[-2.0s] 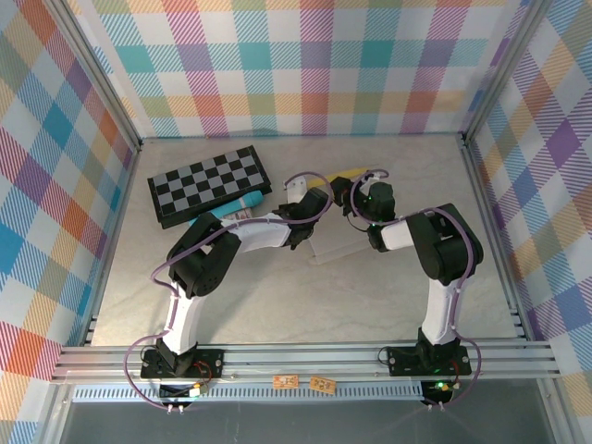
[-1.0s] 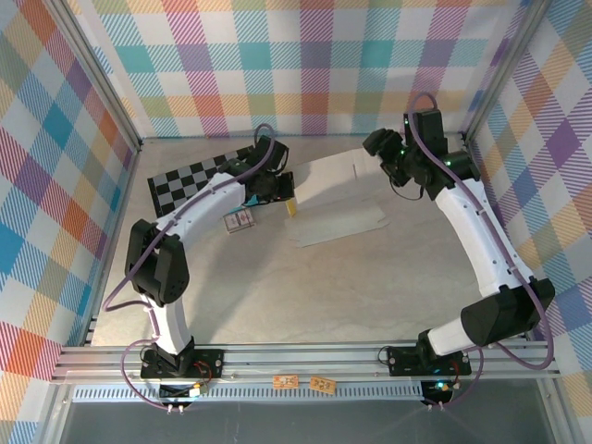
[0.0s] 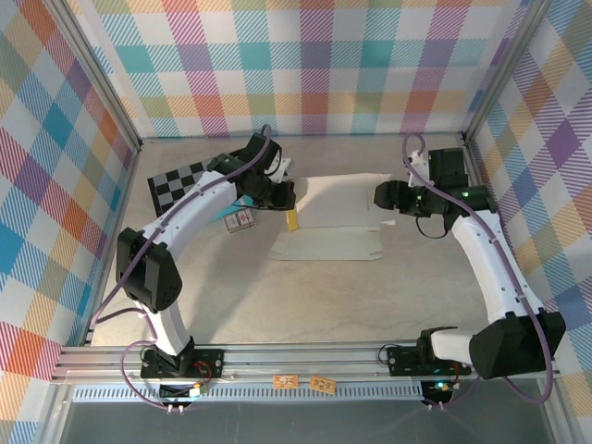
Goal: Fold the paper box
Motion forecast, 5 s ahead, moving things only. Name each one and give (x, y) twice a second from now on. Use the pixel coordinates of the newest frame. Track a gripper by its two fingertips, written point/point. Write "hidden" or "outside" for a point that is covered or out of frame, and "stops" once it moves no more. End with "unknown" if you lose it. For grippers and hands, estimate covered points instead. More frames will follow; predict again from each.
robot's left gripper: (290, 206)/(291, 206) (289, 204)/(290, 204) (285, 203)/(285, 203) (284, 197)/(285, 197) (283, 196)/(284, 196) (282, 196)/(283, 196) (280, 193)/(281, 193) (281, 192)/(282, 192) stops
robot's right gripper: (377, 197)/(394, 201) (383, 199)/(401, 202) (398, 164)/(408, 172) (361, 147)/(369, 157) (359, 159)/(368, 169) (354, 159)/(360, 169) (353, 162)/(353, 162) (363, 157)/(368, 174) (371, 206)/(381, 220) (365, 207)/(370, 213) (357, 197)/(361, 203)

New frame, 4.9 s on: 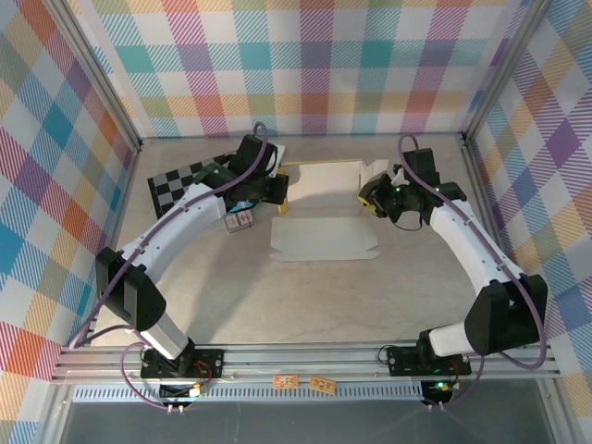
yellow and white paper box: (326, 210) (323, 211) (321, 212) (324, 199) (327, 184) (327, 184) (324, 185) (317, 190) stops
robot's right gripper: (359, 197)/(363, 203) (349, 201)/(354, 206) (339, 208)/(343, 211) (374, 139)/(382, 151) (389, 145)/(390, 150) (371, 149)/(371, 154) (369, 147)/(369, 151) (358, 153)/(360, 158) (349, 158)/(355, 161) (341, 162)/(352, 162) (338, 166)/(351, 163)

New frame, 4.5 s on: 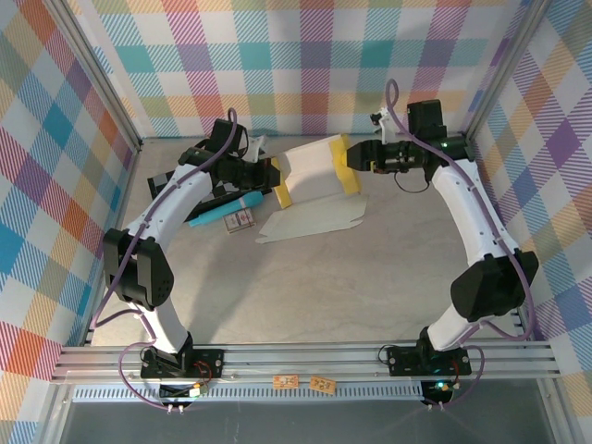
yellow and white paper box: (315, 190) (318, 191) (320, 192) (322, 193) (325, 193) (327, 195) (329, 194) (331, 193) (334, 192) (337, 191) (340, 194)
robot's left gripper: (282, 183)/(282, 183) (280, 184)/(281, 184) (278, 186)/(279, 185) (282, 186)/(283, 186) (284, 187)/(284, 187) (285, 188)/(285, 188) (287, 188)/(288, 188) (288, 187)/(288, 187) (292, 185)/(293, 185) (296, 183)/(297, 183) (297, 184)/(297, 184)
robot's right gripper: (342, 162)/(352, 163) (338, 166)/(351, 163) (342, 169)/(349, 166) (349, 168)/(355, 166) (354, 168)/(355, 167) (353, 171)/(358, 169) (349, 172)/(359, 170) (351, 170)/(360, 168) (366, 165)/(366, 165) (369, 162)/(370, 162) (366, 170)/(371, 169)

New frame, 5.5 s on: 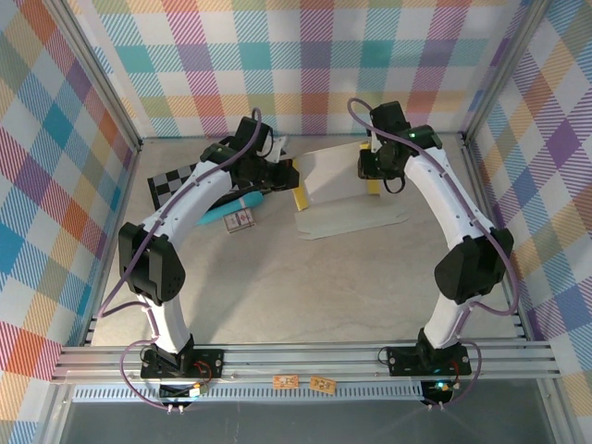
yellow and white paper box: (343, 191) (343, 191) (345, 189) (346, 187) (348, 185) (349, 184) (351, 182) (350, 183) (349, 183) (352, 181) (354, 179)
robot's right gripper: (364, 172)/(374, 172) (374, 172)/(374, 172) (380, 168)/(381, 167) (383, 166)/(384, 166) (382, 160)/(383, 160) (379, 161)/(380, 161) (379, 160)/(390, 158) (386, 158)/(386, 158) (385, 158)/(386, 157) (380, 158)/(392, 157) (381, 151)/(396, 151)

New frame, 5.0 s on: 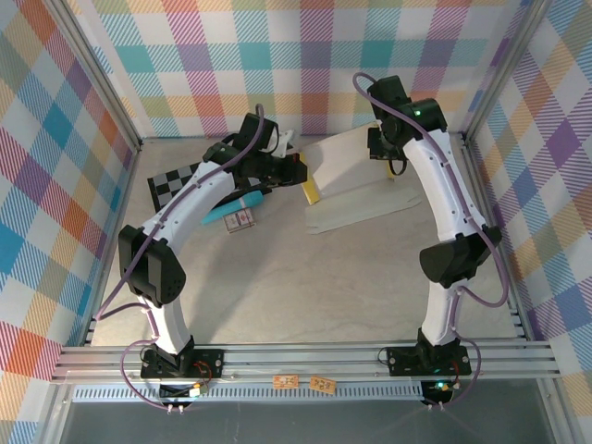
yellow and white paper box: (354, 179) (355, 179) (348, 201) (341, 223) (336, 239) (337, 236) (333, 240) (330, 243) stops
robot's left gripper: (308, 179)/(308, 178) (309, 179)/(309, 179) (306, 192)/(307, 192) (302, 234)/(302, 234) (302, 234)/(307, 233) (303, 233)/(309, 233) (302, 235)/(302, 235) (293, 236)/(294, 236) (288, 238)/(297, 236) (293, 239)/(302, 236) (299, 238)/(300, 238)
robot's right gripper: (381, 151)/(396, 151) (386, 152)/(387, 151) (383, 177)/(385, 177) (372, 222)/(373, 222) (372, 223)/(373, 223) (372, 223)/(373, 223) (368, 221)/(368, 221) (360, 220)/(361, 220) stops

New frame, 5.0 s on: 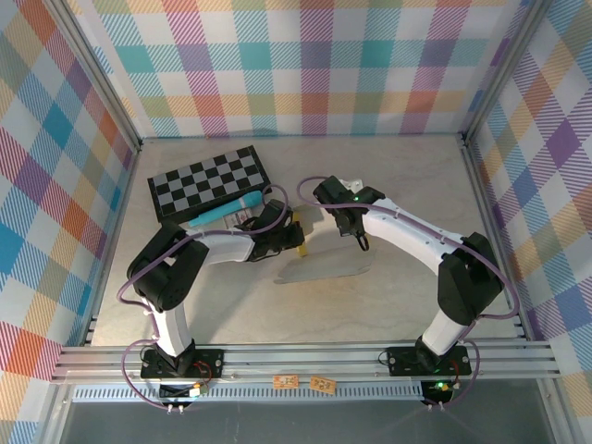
robot's left gripper: (299, 238)/(300, 238) (295, 239)/(296, 239) (293, 240)/(296, 239) (289, 247)/(298, 245) (295, 245)/(295, 245) (283, 249)/(296, 246) (280, 248)/(296, 243) (284, 238)/(296, 233) (292, 239)/(297, 238) (291, 239)/(292, 239) (283, 244)/(298, 241)

